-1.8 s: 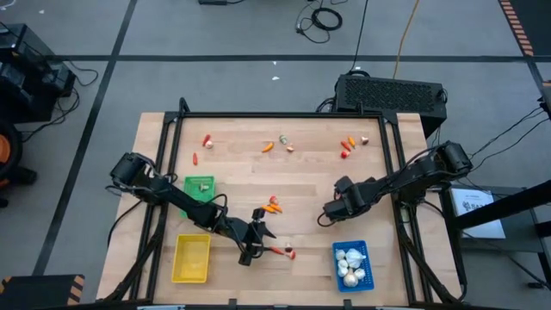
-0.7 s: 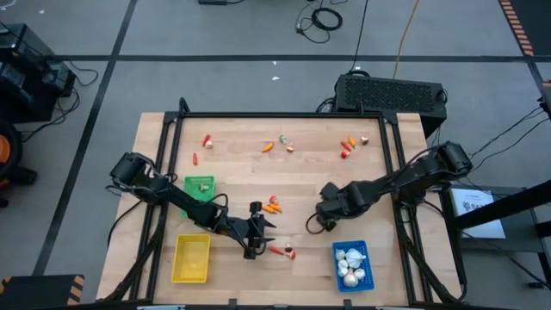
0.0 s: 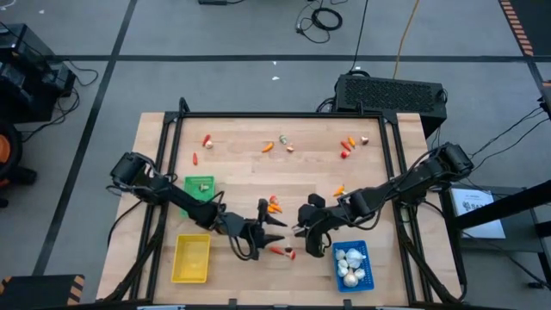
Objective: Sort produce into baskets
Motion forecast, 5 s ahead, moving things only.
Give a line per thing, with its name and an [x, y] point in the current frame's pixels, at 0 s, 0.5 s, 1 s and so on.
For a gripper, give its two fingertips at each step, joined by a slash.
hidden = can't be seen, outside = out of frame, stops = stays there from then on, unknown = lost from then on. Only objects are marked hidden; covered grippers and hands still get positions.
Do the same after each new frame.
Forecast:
pale-stemmed toy mushroom: [298, 229] [296, 228] [292, 226] [291, 226] [288, 220] hidden hidden hidden hidden hidden hidden
robot's left gripper: [286, 226]/[284, 238] [291, 224]/[288, 236] [292, 222]/[289, 234] [291, 224]/[290, 231] [290, 221]/[290, 221] [274, 214]/[274, 214] [217, 191]/[217, 191] [202, 190]/[203, 191] [204, 187]/[207, 193] [239, 197]/[240, 205] [241, 203]/[242, 211]
robot's right gripper: [296, 234]/[296, 228] [294, 233]/[295, 227] [289, 230]/[289, 224] [289, 230]/[289, 224] [289, 227]/[289, 219] [291, 229]/[292, 216] [291, 227]/[292, 214] [290, 224]/[292, 211] [289, 216]/[292, 204] [310, 169]/[320, 163] [334, 150]/[346, 149]

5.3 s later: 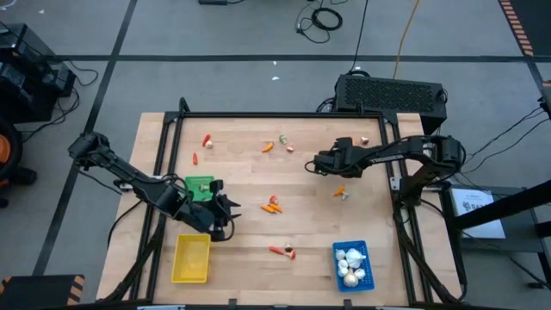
red-capped toy mushroom: hidden hidden hidden hidden [290, 182] [274, 209] stops
robot's left gripper: [241, 206]/[241, 214] [241, 206]/[241, 214] [241, 206]/[241, 214] [241, 207]/[241, 215] [246, 208]/[246, 216] [261, 215]/[260, 223] [271, 211]/[270, 224] [274, 202]/[273, 218] [279, 206]/[275, 222] [280, 208]/[277, 222] [279, 211]/[278, 216]
robot's right gripper: [338, 152]/[349, 151] [339, 155]/[350, 156] [341, 156]/[346, 157] [328, 161]/[329, 161] [285, 185]/[286, 184] [276, 214]/[276, 213] stops

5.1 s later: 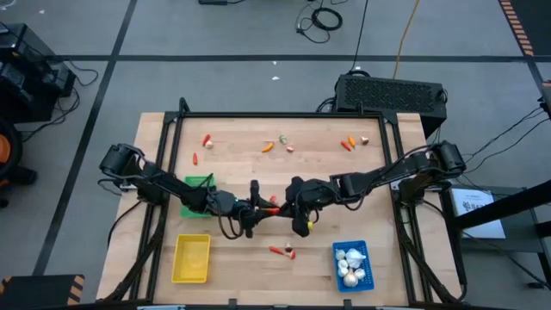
red-capped toy mushroom: [275, 211] [245, 194] hidden hidden hidden hidden hidden hidden [198, 200] stops
robot's left gripper: [279, 210]/[278, 214] [249, 190]/[249, 193] [216, 185]/[217, 189] [200, 189]/[203, 193] [199, 186]/[204, 193] [199, 186]/[204, 194] [205, 185]/[209, 193] [238, 196]/[239, 206] [268, 238]/[265, 249] [295, 261]/[290, 271] [297, 253]/[293, 263]
robot's right gripper: [276, 213]/[277, 211] [281, 217]/[281, 208] [281, 217]/[282, 208] [281, 217]/[282, 208] [280, 214]/[281, 205] [280, 214]/[281, 205] [280, 214]/[281, 205] [282, 222]/[283, 213] [283, 227]/[284, 218] [288, 226]/[289, 217] [289, 226]/[291, 217]

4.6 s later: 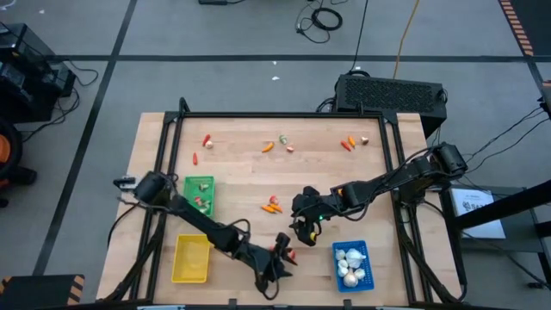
red-capped toy mushroom: [290, 255] [290, 255] [290, 255] [290, 255] [290, 255] [290, 254] [276, 255] hidden hidden hidden hidden
robot's left gripper: [297, 265]/[292, 275] [297, 252]/[293, 261] [293, 249]/[289, 258] [293, 247]/[289, 256] [292, 249]/[288, 258] [291, 249]/[288, 256] [282, 253]/[280, 257] [230, 212]/[229, 216] [204, 181]/[204, 185] [205, 187]/[204, 191] [205, 186]/[204, 194]

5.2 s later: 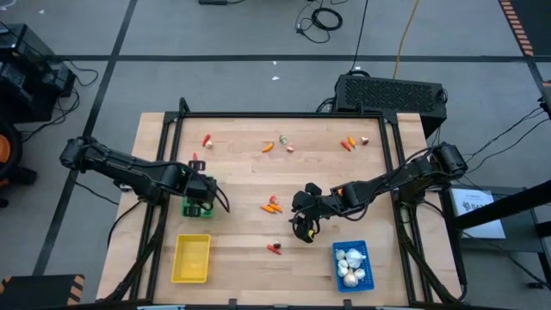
robot's left gripper: [206, 186]/[205, 194] [229, 188]/[227, 197] [256, 200]/[254, 209] [277, 200]/[275, 208] [278, 174]/[280, 189] [281, 145]/[287, 158] [290, 139]/[299, 149] [287, 143]/[297, 152] [288, 146]/[295, 152] [286, 151]/[288, 154] [265, 158]/[265, 158]
robot's right gripper: [289, 221]/[291, 212] [288, 219]/[291, 210] [288, 219]/[291, 210] [289, 219]/[291, 210] [289, 218]/[291, 209] [290, 194]/[294, 186] [300, 177]/[305, 168] [302, 180]/[308, 172] [300, 183]/[305, 175] [300, 185]/[305, 176] [302, 192]/[306, 184]

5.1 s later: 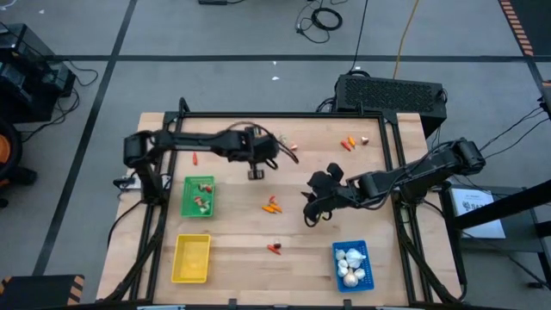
reddish-brown toy mushroom: [294, 147] [294, 147] hidden hidden hidden hidden hidden hidden hidden hidden [198, 195]
robot's left gripper: [261, 152]/[261, 152] [234, 144]/[234, 145] [219, 152]/[219, 153] [216, 161]/[216, 161] [221, 157]/[222, 157] [222, 157]/[222, 157] [211, 155]/[211, 156] [207, 150]/[208, 150] [202, 139]/[202, 139] stops
robot's right gripper: [302, 193]/[307, 184] [298, 179]/[305, 173] [292, 149]/[300, 146] [288, 144]/[295, 140] [289, 144]/[296, 141] [286, 147]/[292, 145] [278, 156]/[279, 155] [229, 180]/[230, 179] [192, 193]/[193, 192] [193, 191]/[196, 186] [199, 180]/[204, 171]

